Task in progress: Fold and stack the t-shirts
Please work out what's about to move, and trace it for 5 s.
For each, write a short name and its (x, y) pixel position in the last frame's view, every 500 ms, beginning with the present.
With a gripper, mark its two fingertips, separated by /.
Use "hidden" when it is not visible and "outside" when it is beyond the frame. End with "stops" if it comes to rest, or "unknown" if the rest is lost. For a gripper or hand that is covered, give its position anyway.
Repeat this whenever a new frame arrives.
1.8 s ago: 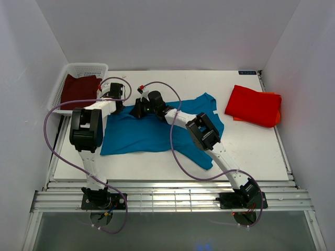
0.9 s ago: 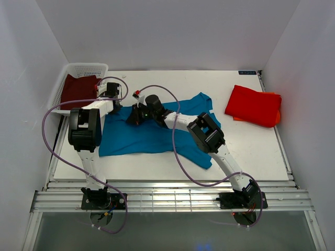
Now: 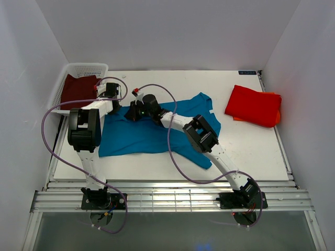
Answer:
teal t-shirt: (164, 130) (164, 130) (164, 130) (164, 130) (164, 130) (164, 130) (164, 130) (164, 130) (164, 129) (165, 124) (166, 120)
robot's left gripper: (113, 112)/(113, 112) (112, 114)/(112, 114) (113, 119)/(113, 119) (119, 127)/(119, 127) (115, 117)/(115, 117) (116, 123)/(116, 123) (116, 123)/(116, 123) (115, 123)/(115, 123) (113, 122)/(113, 122) (112, 119)/(112, 119) (113, 115)/(113, 115)
robot's right gripper: (124, 116)/(124, 116) (127, 115)/(127, 115) (128, 115)/(128, 115) (129, 114)/(129, 114) (137, 115)/(137, 115) (161, 100)/(161, 100) (192, 106)/(192, 106) (193, 116)/(193, 116) (195, 118)/(195, 118) (195, 114)/(195, 114) (198, 110)/(198, 110)

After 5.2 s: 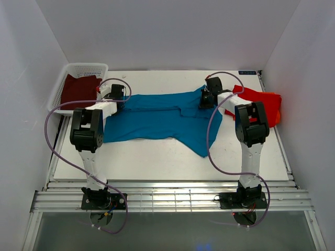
teal t-shirt: (166, 118) (169, 116) (169, 116) (169, 116) (169, 116) (169, 116) (169, 116) (169, 115) (169, 113) (169, 111) (169, 110)
robot's left gripper: (115, 112)/(115, 112) (114, 105)/(124, 100) (107, 137)/(117, 130) (104, 143)/(113, 136) (106, 140)/(112, 136) (109, 140)/(111, 138) (109, 140)/(111, 138) (109, 136)/(111, 135) (107, 127)/(109, 126) (108, 130)/(114, 126) (110, 142)/(116, 138)
robot's right gripper: (200, 108)/(200, 108) (207, 104)/(212, 104) (197, 129)/(204, 128) (200, 141)/(206, 141) (202, 144)/(207, 143) (210, 151)/(215, 151) (213, 151)/(213, 151) (215, 140)/(215, 140) (216, 122)/(216, 122) (217, 102)/(217, 102) (215, 105)/(215, 105)

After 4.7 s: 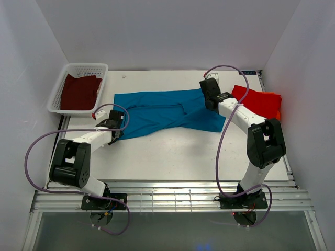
robot's left gripper: (110, 140)/(116, 135) (112, 141)/(114, 139) (113, 137)/(113, 137) (111, 123)/(111, 123) (114, 114)/(114, 114) (114, 114)/(114, 114) (115, 110)/(115, 110) (107, 105)/(115, 97) (178, 101)/(179, 100) (181, 108)/(181, 108) (173, 116)/(173, 116)
robot's right gripper: (216, 104)/(216, 104) (215, 106)/(215, 106) (215, 103)/(215, 103) (215, 90)/(215, 90) (216, 91)/(216, 91) (219, 90)/(219, 90) (220, 92)/(220, 92) (220, 93)/(220, 93) (218, 98)/(218, 98) (217, 86)/(217, 86) (214, 99)/(221, 98)

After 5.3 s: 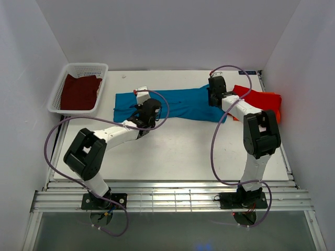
teal t-shirt: (171, 105) (172, 104) (173, 103) (175, 101) (174, 103) (172, 105) (170, 108) (170, 114) (171, 122) (171, 127) (171, 127)
robot's left gripper: (148, 108)/(148, 108) (124, 118)/(124, 118) (120, 112)/(120, 112) (119, 109)/(119, 109) (154, 90)/(154, 90) (152, 107)/(152, 107) (149, 113)/(149, 113) (141, 131)/(141, 131) (163, 123)/(163, 123) (186, 134)/(186, 134) (192, 134)/(192, 134)
robot's right gripper: (215, 102)/(215, 102) (213, 110)/(213, 110) (213, 110)/(213, 110) (217, 109)/(217, 109) (217, 97)/(217, 97) (205, 107)/(205, 107) (205, 115)/(205, 115) (206, 133)/(206, 133) (206, 120)/(208, 120) (196, 112)/(200, 111) (195, 116)/(199, 115)

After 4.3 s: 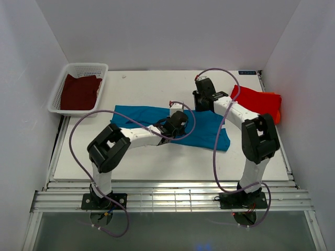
robot's left gripper: (183, 128)/(183, 128) (192, 134)/(192, 134) (191, 136)/(191, 136) (190, 136)/(190, 136) stops
robot's right gripper: (197, 109)/(201, 108) (195, 115)/(199, 114) (197, 117)/(197, 117) (200, 108)/(200, 108) (196, 116)/(201, 115) (198, 120)/(198, 120) (200, 112)/(200, 112) (192, 119)/(199, 117) (195, 122)/(196, 122) (195, 113)/(197, 113) (194, 116)/(198, 115)

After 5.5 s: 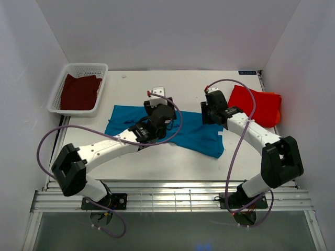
teal t-shirt: (167, 128) (168, 128) (167, 126) (165, 120) (165, 118) (165, 116) (169, 118) (169, 120) (167, 120) stops
robot's left gripper: (157, 108)/(170, 106) (121, 130)/(121, 130) (119, 133)/(119, 133) (121, 136)/(121, 136) (130, 145)/(130, 145) (144, 153)/(144, 153) (175, 159)/(175, 159) (152, 158)/(152, 158) (144, 164)/(144, 164) (147, 167)/(147, 167) (165, 172)/(165, 172)
robot's right gripper: (204, 120)/(210, 119) (206, 135)/(206, 135) (204, 137)/(204, 137) (202, 125)/(202, 125) (199, 102)/(199, 102) (194, 93)/(195, 94) (198, 84)/(202, 84) (183, 104)/(183, 104) (178, 122)/(178, 122) (171, 113)/(171, 113) (169, 111)/(169, 111)

